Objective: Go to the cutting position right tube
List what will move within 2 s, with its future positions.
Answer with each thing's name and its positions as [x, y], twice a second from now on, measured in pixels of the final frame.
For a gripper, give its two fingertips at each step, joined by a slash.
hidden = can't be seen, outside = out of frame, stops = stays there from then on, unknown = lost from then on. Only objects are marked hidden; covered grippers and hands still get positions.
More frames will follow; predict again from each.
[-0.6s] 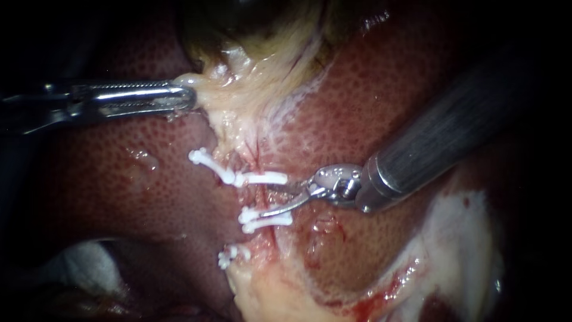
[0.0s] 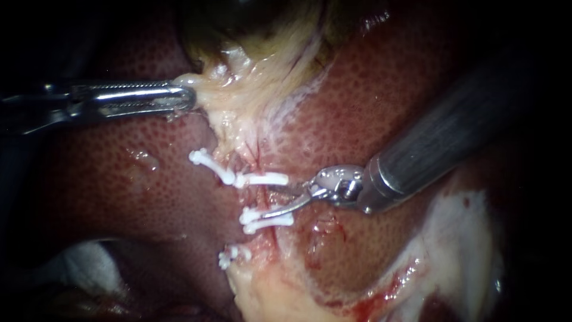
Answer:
right gripper: [260, 216]/[269, 189] [271, 224]/[273, 194] [274, 229]/[273, 197] [264, 227]/[268, 198] [253, 225]/[260, 193]

